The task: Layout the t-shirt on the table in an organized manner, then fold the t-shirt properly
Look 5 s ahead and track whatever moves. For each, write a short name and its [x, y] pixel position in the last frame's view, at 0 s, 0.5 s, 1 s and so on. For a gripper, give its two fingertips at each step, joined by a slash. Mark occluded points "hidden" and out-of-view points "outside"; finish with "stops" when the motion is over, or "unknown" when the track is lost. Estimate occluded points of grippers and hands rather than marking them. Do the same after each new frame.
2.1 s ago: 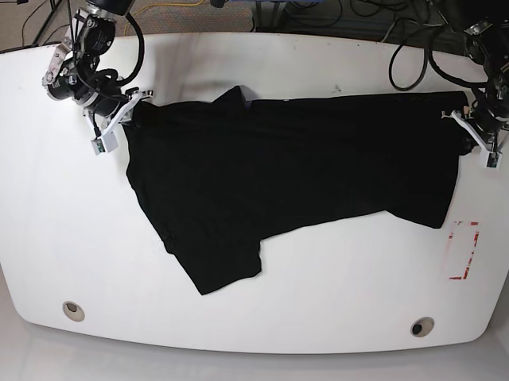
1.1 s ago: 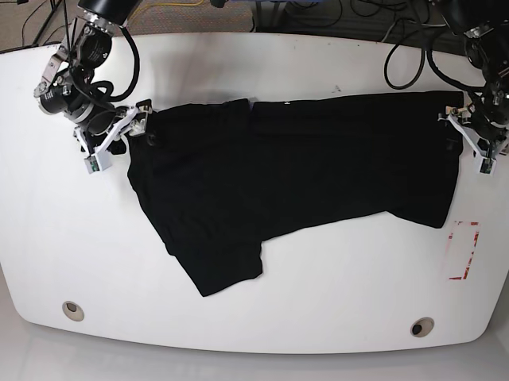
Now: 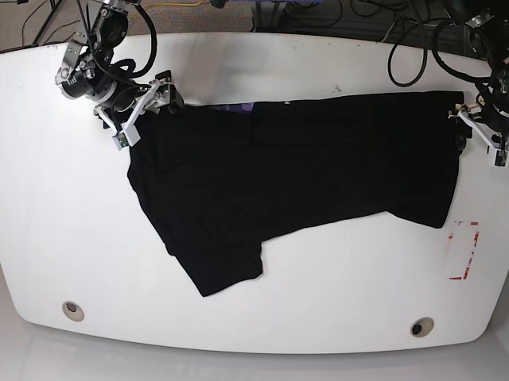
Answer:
robot's right gripper: [179, 111]/[146, 122] [183, 114]/[152, 122] [195, 118]/[186, 122] [195, 123]/[183, 127] [199, 109]/[175, 119] [196, 112]/[177, 120] [188, 123]/[184, 124] [186, 125]/[186, 125] [195, 129]/[191, 131] [195, 153]/[194, 153] [196, 183]/[195, 183]

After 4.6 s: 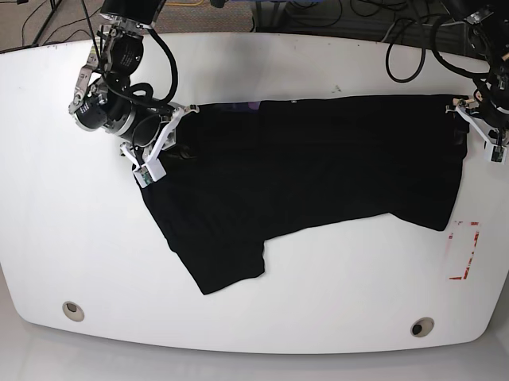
robot's left gripper: [485, 152]/[458, 146] [485, 150]/[457, 144] [485, 150]/[457, 144] [485, 150]/[457, 144] [484, 150]/[456, 144] [484, 147]/[456, 141] [484, 147]/[457, 142] [484, 143]/[457, 138] [469, 148]/[440, 140] [470, 148]/[441, 141] [484, 152]/[455, 146]
robot's right gripper: [195, 156]/[194, 156] [196, 189]/[196, 189] [203, 216]/[197, 218] [203, 207]/[177, 216] [225, 142]/[198, 156] [243, 142]/[218, 152] [259, 162]/[259, 162] [268, 183]/[256, 190] [207, 151]/[187, 164] [138, 120]/[117, 128] [155, 113]/[127, 121]

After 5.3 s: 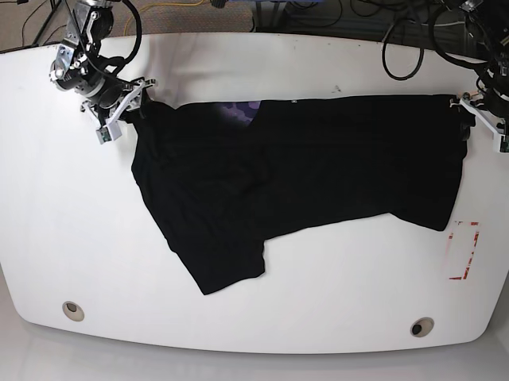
black t-shirt: [282, 171] [282, 169] [281, 168] [281, 168] [278, 157] [272, 139] [259, 126] stops
robot's left gripper: [495, 145]/[467, 142] [494, 132]/[468, 132] [479, 134]/[453, 132] [467, 128]/[444, 125] [454, 116]/[446, 114] [457, 94]/[447, 91] [457, 94]/[446, 90] [457, 94]/[447, 90] [464, 100]/[441, 91] [475, 113]/[445, 101] [498, 166]/[467, 158]
robot's right gripper: [150, 117]/[138, 120] [143, 117]/[140, 118] [148, 118]/[146, 118] [148, 118]/[146, 119] [136, 114]/[133, 115] [123, 89]/[121, 90] [117, 70]/[114, 71] [119, 66]/[116, 67] [128, 62]/[106, 73] [125, 74]/[97, 88] [117, 138]/[88, 150]

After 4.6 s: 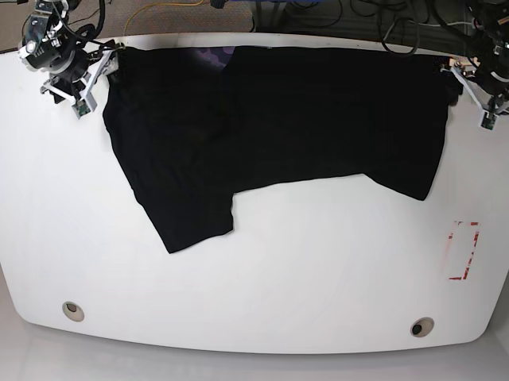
black t-shirt: [258, 123] [258, 123] [258, 123] [258, 123] [258, 123] [258, 123] [258, 123] [258, 123] [259, 124] [262, 127] [265, 131]
robot's left gripper: [482, 121]/[453, 110] [501, 177]/[471, 170] [489, 207]/[460, 203] [484, 213]/[456, 210] [483, 208]/[455, 205] [477, 201]/[449, 198] [444, 200]/[418, 198] [434, 196]/[408, 193] [423, 195]/[409, 193] [415, 195]/[414, 195] [435, 200]/[434, 200]
robot's right gripper: [120, 83]/[92, 97] [117, 152]/[88, 162] [122, 199]/[96, 201] [141, 206]/[119, 206] [162, 201]/[140, 201] [168, 197]/[155, 198] [166, 196]/[161, 196] [166, 196]/[162, 196] [165, 196]/[161, 196] [164, 196]/[162, 196] [159, 204]/[158, 204]

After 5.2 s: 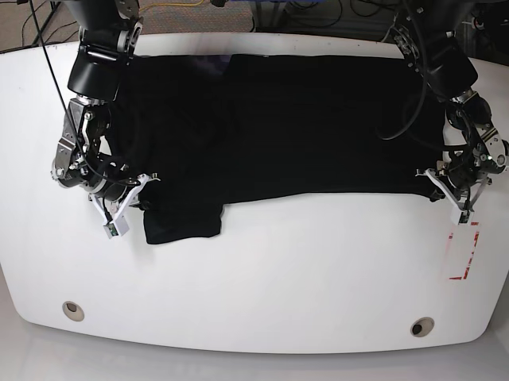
black t-shirt: [266, 133] [270, 136] [272, 123] [267, 107] [270, 100] [273, 97] [273, 97] [272, 105] [268, 125] [266, 133] [265, 132]
robot's left gripper: [436, 198]/[436, 198] [446, 194]/[445, 194] [455, 167]/[454, 167] [462, 138]/[461, 138] [464, 119]/[463, 118] [473, 109]/[445, 99] [481, 121]/[452, 109] [456, 90]/[440, 85] [444, 127]/[429, 122] [438, 143]/[423, 137] [443, 143]/[422, 134]
robot's right gripper: [154, 209]/[152, 209] [146, 209]/[144, 210] [146, 180]/[145, 181] [152, 150]/[150, 151] [155, 122]/[154, 124] [163, 105]/[135, 119] [177, 125]/[150, 137] [185, 116]/[180, 119] [171, 129]/[166, 131] [164, 148]/[146, 156] [172, 183]/[142, 193]

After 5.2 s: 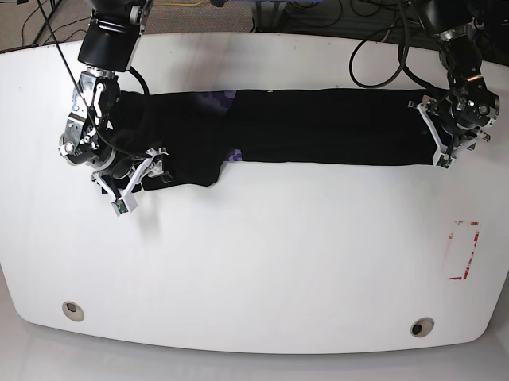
robot's right gripper: [171, 182]/[142, 190] [163, 185]/[136, 190] [164, 184]/[151, 185] [163, 182]/[163, 182] [171, 180]/[170, 180] [187, 152]/[186, 152] [213, 126]/[208, 129] [214, 109]/[193, 129] [192, 137]/[176, 147] [209, 150]/[197, 155] [249, 145]/[238, 153]

